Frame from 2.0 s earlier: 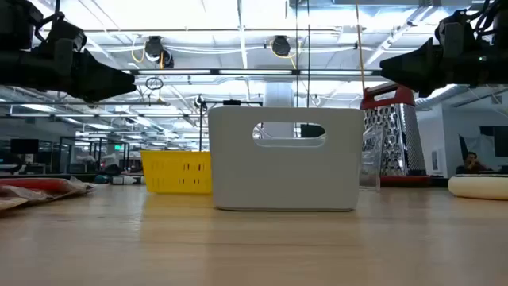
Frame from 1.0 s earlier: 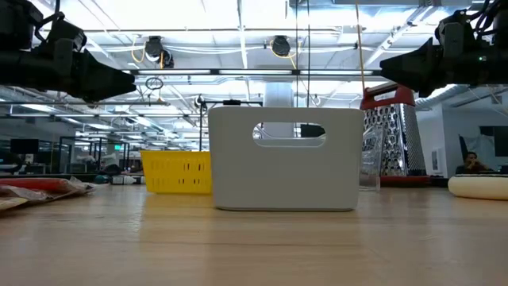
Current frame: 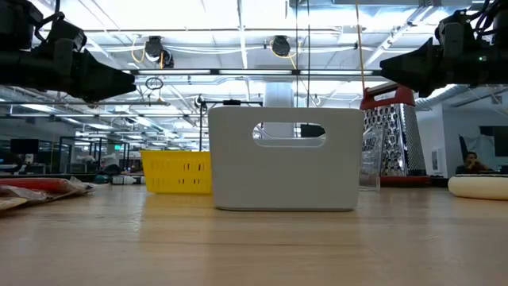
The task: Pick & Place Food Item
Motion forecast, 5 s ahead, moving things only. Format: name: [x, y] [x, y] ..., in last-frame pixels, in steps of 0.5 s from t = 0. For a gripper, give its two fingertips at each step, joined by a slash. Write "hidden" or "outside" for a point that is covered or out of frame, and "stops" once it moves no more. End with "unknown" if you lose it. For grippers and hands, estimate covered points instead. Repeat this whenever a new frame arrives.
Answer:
robot's right gripper: [380, 78]/[380, 84] [380, 78]/[379, 84] [380, 78]/[380, 84] [380, 78]/[379, 84] [380, 78]/[380, 84] [380, 78]/[379, 84] [380, 78]/[380, 84] [382, 61]/[380, 73] [393, 4]/[378, 35] outside/[503, 165] outside

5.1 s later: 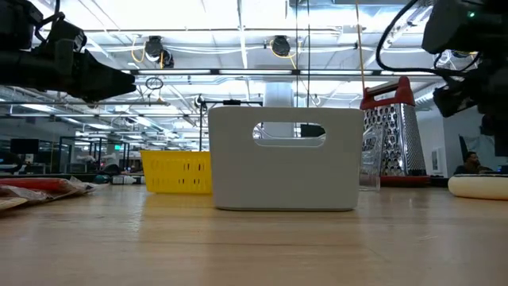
chocolate-frosted donut: [488, 187] [488, 187] [487, 187] [452, 162] [405, 105] [365, 71] [330, 56] [304, 53] [288, 58] [289, 73] [291, 68]
robot's left gripper: [136, 86]/[134, 79] [136, 87]/[134, 79] [136, 86]/[134, 79] [136, 86]/[134, 79] [136, 86]/[134, 79] [136, 86]/[134, 74] [136, 76]/[133, 54] [132, 84]/[135, 62] [150, 68]/[147, 40] [228, 57]/[233, 30] [281, 57]/[294, 41]
robot's right gripper: outside [478, 183]/[485, 184] [472, 187]/[477, 186] [437, 164]/[438, 166] [389, 102]/[387, 106] [353, 44]/[351, 48] [328, 43]/[329, 45] [304, 45]/[305, 47] [288, 59]/[289, 60] [293, 70]/[294, 69] [297, 54]/[299, 53]

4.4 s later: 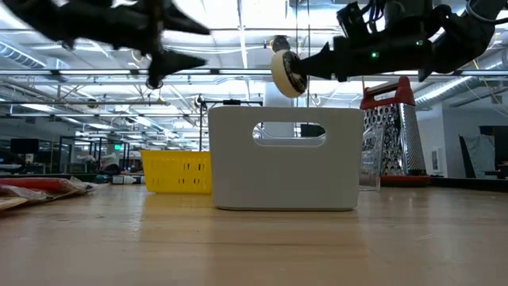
chocolate-frosted donut: [289, 74] [291, 69] [293, 64] [286, 59] [242, 61] [204, 102] [187, 137] [187, 158] [186, 179] stops
robot's left gripper: [210, 59]/[213, 31] [274, 57]/[286, 40] [286, 61]/[301, 48] [288, 49]/[293, 44] [239, 53]/[240, 51] [203, 104]/[204, 102] [194, 133]/[194, 130] [194, 145]/[196, 142] [193, 148]/[200, 138] [214, 110]/[216, 92] [225, 47]/[222, 29]
robot's right gripper: [290, 68]/[291, 68] [297, 54]/[299, 54] [297, 53]/[299, 52] [297, 52]/[300, 52] [308, 32]/[315, 36] [314, 48]/[320, 52] [314, 52]/[320, 55] [314, 53]/[320, 56] [314, 53]/[320, 56] [315, 48]/[320, 52] [429, 40]/[398, 64]

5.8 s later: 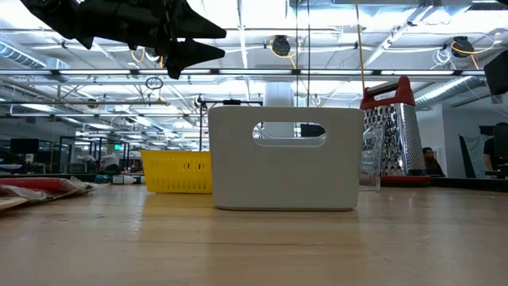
blue-frosted donut: hidden hidden [399, 66] [343, 48] [287, 31] [258, 30] [243, 46] [215, 91] [187, 136] [186, 140] [185, 144]
robot's left gripper: [225, 51]/[225, 33] [225, 50]/[225, 34] [225, 49]/[226, 34] [236, 39]/[237, 24] [250, 28]/[255, 17] [254, 29]/[262, 22] [241, 39]/[241, 39] [202, 85]/[202, 83] [194, 128]/[195, 126] [191, 143]/[197, 134] [188, 144]/[198, 122]
robot's right gripper: outside outside [389, 69]/[387, 71] [284, 10]/[285, 10] [268, 26]/[269, 26] [266, 33]/[267, 34] [289, 22]/[294, 29] [316, 43]/[319, 50] [317, 46]/[319, 52] stops

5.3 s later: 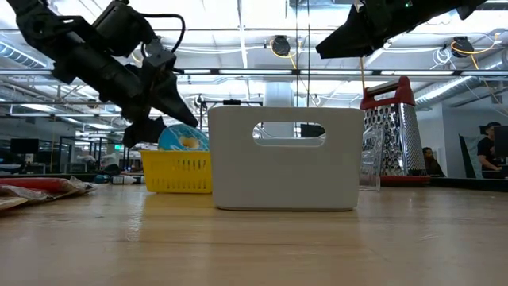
blue-frosted donut: [184, 146] [183, 141] [179, 156] [187, 145] [185, 150] [184, 162] [183, 163] [185, 158] [188, 145] [183, 144] [183, 149]
robot's left gripper: [188, 144]/[197, 125] [187, 141]/[192, 119] [175, 158]/[184, 145] [182, 141]/[190, 129] [174, 130]/[182, 122] [183, 133]/[187, 128] [191, 159]/[189, 161] [190, 160]/[190, 160] [199, 139]/[199, 139] [193, 141]/[192, 141] [193, 143]/[191, 140]

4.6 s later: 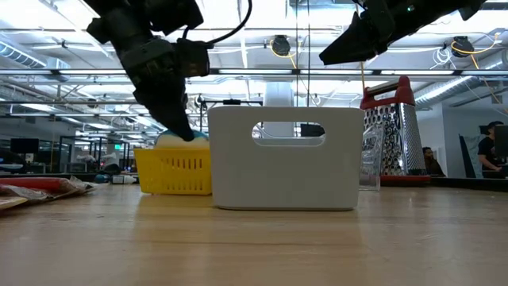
blue-frosted donut: [182, 145] [183, 150] [182, 159] stops
plain golden donut: hidden hidden hidden hidden hidden hidden hidden hidden hidden [314, 27] [281, 52]
robot's left gripper: [192, 141]/[192, 141] [193, 144]/[193, 141] [191, 146]/[190, 140] [219, 67]/[218, 51] [226, 52]/[224, 32] [226, 56]/[228, 36] [224, 59]/[229, 42] [224, 59]/[229, 42] [227, 50]/[233, 29] [246, 37]/[251, 13] [249, 39]/[259, 25]
robot's right gripper: [321, 57]/[323, 62] [321, 57]/[323, 62] [321, 57]/[323, 62] outside/[334, 16] outside outside outside outside outside [306, 35]/[306, 35] [277, 43]/[279, 42]

